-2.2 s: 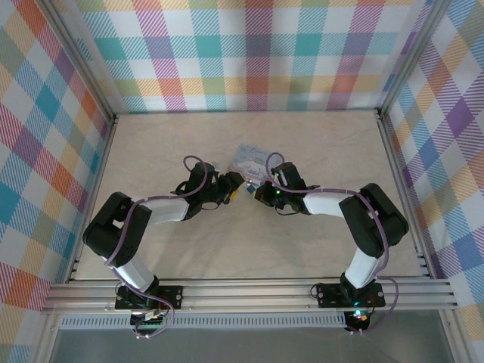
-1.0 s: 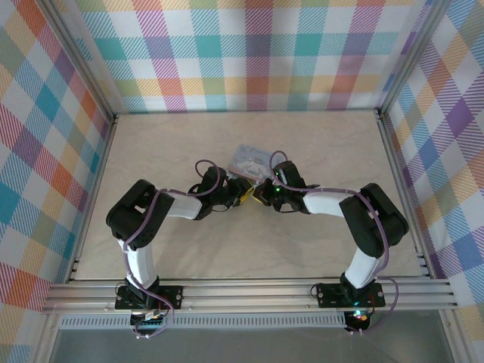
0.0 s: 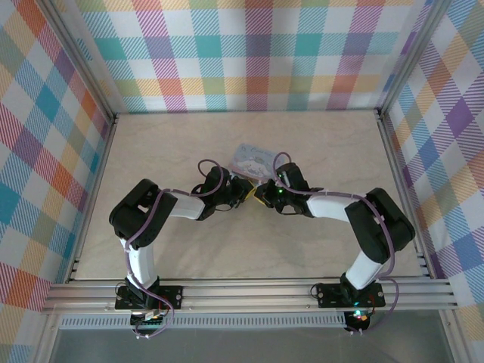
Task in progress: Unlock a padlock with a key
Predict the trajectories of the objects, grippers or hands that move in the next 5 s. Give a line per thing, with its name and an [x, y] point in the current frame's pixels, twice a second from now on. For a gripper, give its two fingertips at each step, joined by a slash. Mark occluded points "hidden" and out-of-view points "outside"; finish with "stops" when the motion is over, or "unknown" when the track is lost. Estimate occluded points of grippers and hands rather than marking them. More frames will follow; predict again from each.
robot's right gripper: [256, 192]/[257, 193] [260, 192]/[264, 194] [272, 178]/[278, 181] [288, 176]/[305, 176] [290, 181]/[316, 178] [287, 188]/[312, 180] [271, 203]/[288, 180] [263, 204]/[270, 182] [261, 199]/[265, 186] [259, 193]/[261, 186] [259, 192]/[261, 188]

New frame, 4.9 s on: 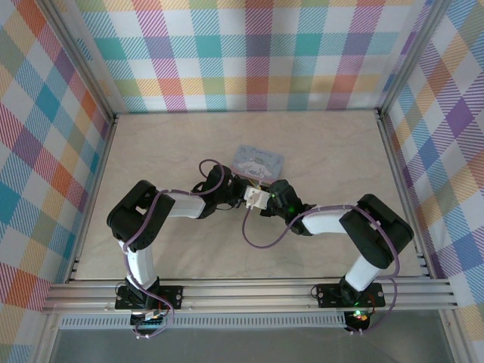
small blue padlock: hidden hidden hidden hidden [252, 185] [254, 186] [258, 189] [262, 190] [264, 192] stops
small silver key: hidden hidden hidden hidden [255, 192] [257, 193] [262, 194] [267, 195] [268, 198] [265, 201] [265, 202]
robot's left gripper: [255, 190]/[256, 189] [255, 190]/[256, 189] [254, 189]/[255, 188] [254, 188]/[255, 187] [254, 189]/[255, 187] [253, 191]/[257, 186] [246, 188]/[253, 179] [231, 182]/[241, 173] [227, 183]/[238, 174] [223, 174]/[234, 166] [234, 171]/[244, 165]
robot's right gripper: [259, 192]/[261, 187] [259, 191]/[260, 188] [259, 190]/[259, 190] [258, 189]/[258, 189] [258, 190]/[258, 190] [260, 193]/[260, 193] [265, 195]/[265, 195] [273, 195]/[273, 195] [273, 197]/[273, 197] [273, 196]/[280, 196] [267, 188]/[283, 187]

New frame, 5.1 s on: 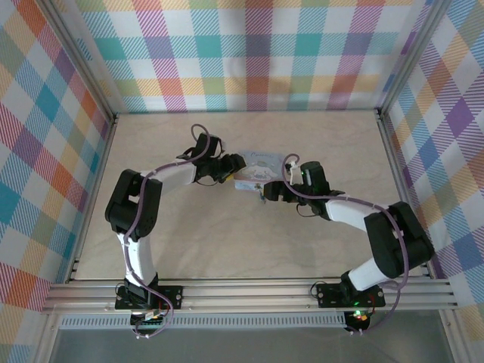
light blue cartoon tin box: [259, 171] [255, 171] [249, 173] stops
robot's left gripper: [235, 174]/[245, 168] [232, 181]/[242, 176] [230, 187]/[240, 182] [225, 188]/[236, 182] [237, 170]/[246, 166] [246, 176]/[254, 172] stops
robot's right gripper: [266, 187]/[282, 186] [262, 178]/[278, 177] [259, 173]/[274, 171] [263, 174]/[278, 172] [260, 183]/[272, 182] [257, 184]/[268, 183] [255, 186]/[264, 185] [254, 187]/[262, 186] [254, 187]/[260, 187] stops

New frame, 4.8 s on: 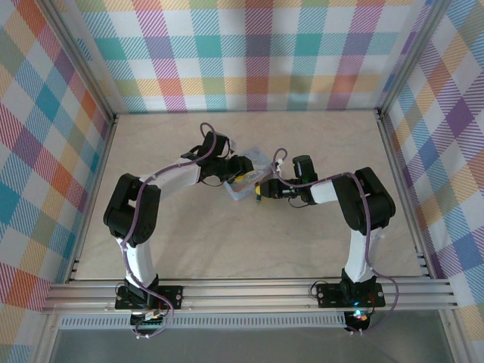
light blue cartoon tin box: [249, 174] [249, 174] [248, 175] [245, 178] [242, 180] stops
small blue padlock: [259, 195] [258, 196] [258, 197] [260, 197] [261, 195] [262, 192] [264, 189] [270, 187] [279, 192] [286, 201] [290, 215]
small silver key: [259, 203] [258, 204] [258, 206] [259, 205] [260, 202] [260, 199] [262, 197] [268, 194] [277, 200] [285, 209] [290, 223]
robot's left gripper: [246, 176]/[254, 172] [246, 176]/[254, 172] [245, 177]/[253, 173] [245, 182]/[253, 178] [248, 185]/[256, 181] [248, 185]/[256, 181] [247, 185]/[257, 180] [239, 169]/[252, 164] [206, 162]/[224, 157] [172, 164]/[195, 155] [163, 168]/[187, 159]
robot's right gripper: [257, 188]/[259, 188] [258, 189]/[258, 189] [260, 190]/[260, 190] [262, 189]/[262, 189] [264, 187]/[264, 187] [264, 181]/[264, 181] [267, 181]/[267, 181] [274, 178]/[274, 178] [282, 180]/[282, 180] [290, 192]/[290, 192] [293, 206]/[293, 206]

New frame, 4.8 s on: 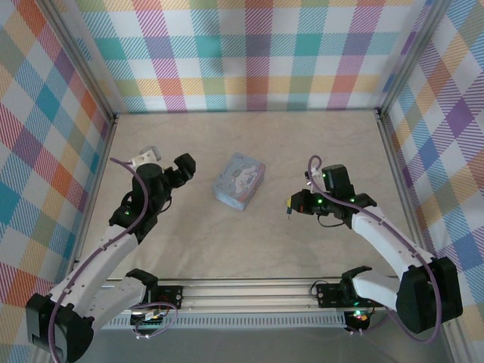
small blue padlock: [289, 209] [292, 225] [290, 230] [286, 232] stops
small silver key: [289, 217] [291, 233] [289, 239] stops
robot's left gripper: [164, 168]/[188, 158] [163, 169]/[188, 160] [165, 169]/[189, 161] [165, 170]/[190, 162] [165, 170]/[190, 162] [164, 172]/[189, 164] [158, 169]/[185, 162] [156, 169]/[183, 162] [155, 169]/[182, 162] [154, 170]/[182, 162] [144, 172]/[174, 167]
robot's right gripper: [292, 200]/[292, 200] [295, 217]/[296, 217] [293, 224]/[293, 224] [288, 226]/[288, 226] [286, 226]/[287, 226] [286, 218]/[292, 219] [295, 192]/[307, 193] [306, 184]/[333, 183] [316, 183]/[344, 181] [315, 180]/[341, 177] [320, 173]/[347, 172]

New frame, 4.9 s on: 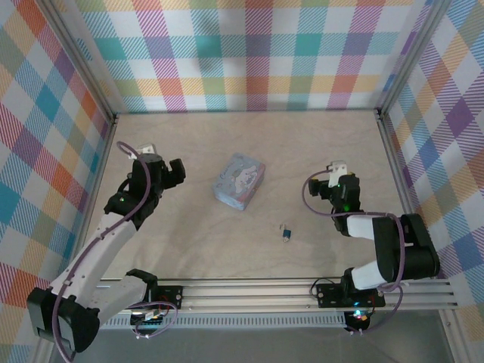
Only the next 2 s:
robot's left gripper: [146, 172]/[175, 166] [131, 180]/[160, 176] [134, 187]/[162, 182] [145, 184]/[172, 181] [154, 182]/[180, 181]

